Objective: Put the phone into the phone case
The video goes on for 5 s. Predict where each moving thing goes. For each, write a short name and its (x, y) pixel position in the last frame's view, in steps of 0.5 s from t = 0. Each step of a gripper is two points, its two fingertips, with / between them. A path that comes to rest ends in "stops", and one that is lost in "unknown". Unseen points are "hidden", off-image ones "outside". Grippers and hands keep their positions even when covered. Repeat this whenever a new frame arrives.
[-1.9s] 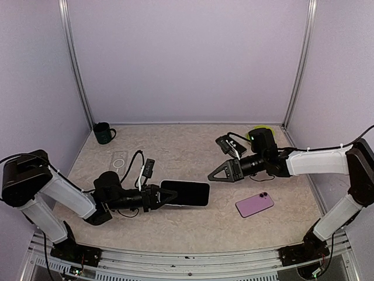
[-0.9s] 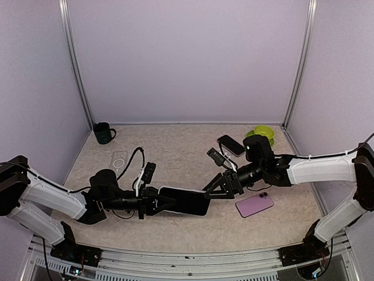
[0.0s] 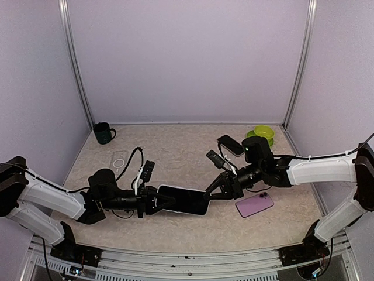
black phone in pale case: (183, 200) (182, 196) (178, 193) (178, 191) (177, 188) (175, 185) (174, 184) (172, 184) stops
robot's left gripper: (174, 199)/(175, 200) (173, 195)/(174, 196) (170, 192)/(170, 193) (170, 191)/(170, 192) (169, 189)/(169, 190) (167, 185)/(167, 186) stops
robot's right gripper: (204, 197)/(203, 197) (203, 196)/(203, 193) (202, 192)/(202, 189) (198, 189)/(200, 187) (197, 190)/(197, 190) (195, 193)/(196, 192) (193, 195)/(193, 195) (192, 195)/(193, 194) (196, 192)/(197, 192) (200, 192)/(200, 191) (206, 188)/(212, 177)

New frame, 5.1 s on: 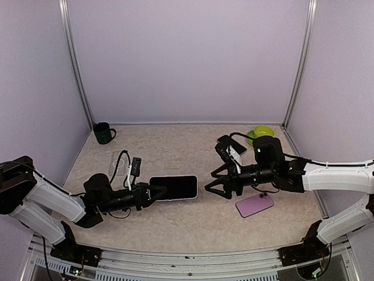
black phone in pale case: (173, 187) (177, 189) (182, 190) (186, 195) (187, 196) (188, 197) (190, 198) (191, 197) (192, 195) (196, 184) (197, 164)
robot's left gripper: (165, 188)/(166, 189) (169, 189)/(170, 190) (175, 190)/(176, 190) (178, 195)/(179, 196) (180, 197)/(181, 198) (181, 198)/(182, 199) (181, 198)/(182, 199) (181, 197)/(182, 199) (172, 185)/(176, 189) (154, 176)/(161, 179) (147, 175)/(155, 176)
robot's right gripper: (206, 188)/(212, 176) (197, 201)/(205, 176) (187, 206)/(195, 177) (186, 209)/(192, 180) (182, 214)/(188, 185) (182, 212)/(187, 185) (180, 209)/(184, 188) (179, 209)/(185, 188) (181, 206)/(188, 185) (189, 187)/(200, 169) (189, 166)/(203, 153)

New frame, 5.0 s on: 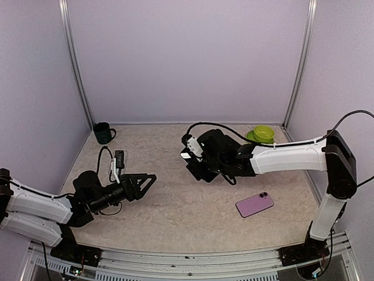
black phone in pale case: (198, 164) (194, 163) (192, 157) stops
robot's left gripper: (147, 175)/(155, 176) (146, 176)/(154, 177) (144, 177)/(152, 178) (144, 177)/(152, 178) (143, 175)/(151, 176) (142, 175)/(151, 175) (143, 176)/(151, 176) (142, 176)/(150, 176) (131, 169)/(145, 163) (112, 164)/(127, 154) (103, 166)/(116, 155)
robot's right gripper: (189, 167)/(203, 154) (183, 162)/(199, 156) (182, 153)/(198, 152) (181, 154)/(197, 155) (183, 155)/(199, 156) (183, 155)/(199, 156) (182, 154)/(199, 156) (183, 155)/(201, 157) (189, 161)/(209, 161) (202, 161)/(222, 159) (213, 162)/(232, 160)

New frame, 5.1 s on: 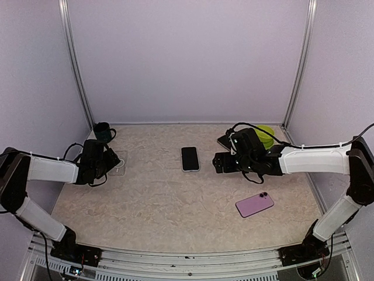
clear phone case: (119, 163) (119, 163) (119, 163) (120, 163) (124, 162) (141, 170) (158, 185) (167, 192) (171, 194) stops
robot's left gripper: (103, 166)/(116, 156) (104, 170)/(116, 161) (104, 172)/(115, 166) (109, 171)/(114, 168) (117, 172)/(118, 172) (135, 179)/(135, 179) (152, 199)/(152, 199) (160, 205)/(161, 205) (162, 205)/(169, 203) (146, 189)/(158, 183) (133, 189)/(144, 181)
robot's right gripper: (213, 162)/(233, 160) (216, 161)/(236, 159) (216, 161)/(236, 159) (218, 161)/(238, 159) (219, 159)/(239, 157) (220, 158)/(240, 156) (218, 161)/(238, 158) (214, 164)/(234, 161) (207, 173)/(226, 168) (187, 181)/(205, 175) (172, 189)/(185, 182)

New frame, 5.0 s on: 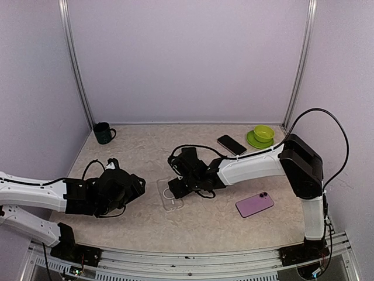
clear phone case: (170, 194) (170, 194) (164, 197) (162, 202) stops
robot's left gripper: (133, 188)/(144, 181) (131, 191)/(143, 183) (131, 191)/(142, 184) (131, 192)/(142, 184) (130, 193)/(141, 186) (132, 192)/(143, 185) (146, 185)/(159, 180) (166, 177)/(181, 174) (193, 176)/(208, 176) (201, 178)/(216, 178) (200, 180)/(214, 181)
robot's right gripper: (172, 189)/(185, 182) (176, 191)/(180, 189) (171, 191)/(171, 191) (166, 195)/(166, 194) (164, 195)/(165, 191) (172, 188)/(181, 173) (190, 178)/(210, 162) (218, 172)/(242, 166) (239, 185)/(262, 189) (251, 195)/(273, 205) (252, 198)/(273, 209)

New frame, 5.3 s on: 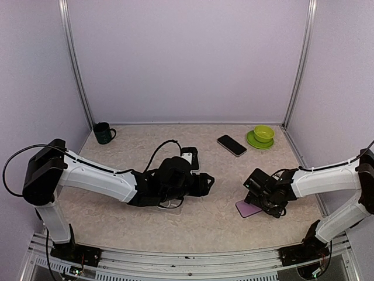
purple phone: (255, 205) (252, 203) (250, 202) (247, 201) (246, 202) (244, 203) (241, 206) (235, 208) (232, 207) stops
robot's left gripper: (199, 180)/(213, 180) (199, 179)/(213, 179) (197, 180)/(212, 181) (196, 182)/(210, 182) (196, 182)/(210, 182) (196, 183)/(210, 183) (196, 183)/(210, 184) (201, 186)/(214, 185) (204, 191)/(215, 190) (211, 199)/(220, 197) (217, 198)/(221, 197)
robot's right gripper: (251, 198)/(272, 209) (244, 192)/(266, 200) (232, 187)/(254, 190) (231, 193)/(252, 191) (229, 195)/(249, 191) (229, 196)/(245, 191) (226, 200)/(240, 194) (219, 204)/(232, 195) (218, 204)/(231, 193) (216, 204)/(229, 193) (215, 205)/(227, 193)

